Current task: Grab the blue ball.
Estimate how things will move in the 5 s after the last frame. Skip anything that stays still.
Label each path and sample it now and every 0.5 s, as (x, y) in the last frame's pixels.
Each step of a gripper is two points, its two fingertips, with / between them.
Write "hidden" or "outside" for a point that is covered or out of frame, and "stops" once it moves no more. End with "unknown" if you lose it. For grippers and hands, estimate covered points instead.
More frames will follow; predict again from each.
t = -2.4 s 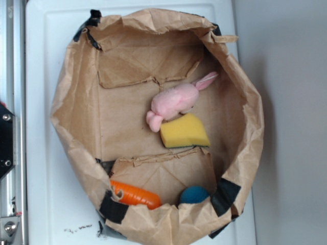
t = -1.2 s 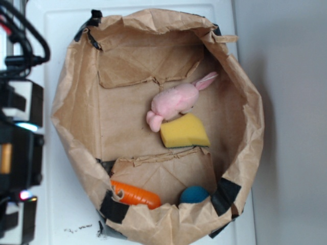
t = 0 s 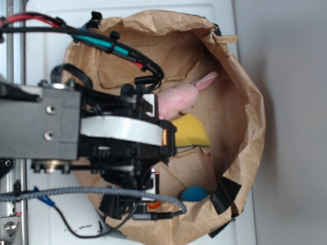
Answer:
black robot gripper: (154, 183)/(153, 108) (154, 183)/(153, 108) (148, 176)/(149, 103) (179, 162)/(180, 92) (207, 156)/(208, 88) (202, 159)/(210, 93) (173, 163)/(205, 103) (139, 158)/(186, 108) (132, 180)/(181, 122) (141, 202)/(188, 142) (152, 205)/(197, 149)

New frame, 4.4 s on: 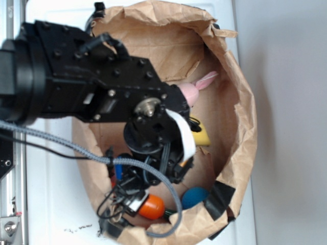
blue ball: (196, 201) (197, 203) (197, 205) (201, 209) (210, 208) (215, 205) (209, 204) (193, 199) stops
black robot gripper: (139, 202)/(186, 140) (150, 204)/(195, 148) (160, 207)/(204, 155) (177, 213)/(218, 167) (200, 212)/(237, 174) (213, 203)/(246, 168) (215, 196)/(250, 156) (201, 179)/(245, 134) (200, 183)/(247, 142) (190, 189)/(240, 161) (178, 195)/(229, 172)

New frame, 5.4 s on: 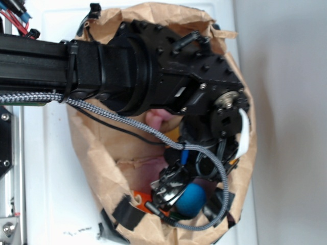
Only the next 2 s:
blue ball: (191, 200) (190, 201) (195, 204) (199, 189) (202, 174)
black robot gripper: (170, 201)/(220, 179) (170, 205)/(213, 185) (182, 202)/(212, 189) (185, 188)/(214, 174) (186, 173)/(217, 157)

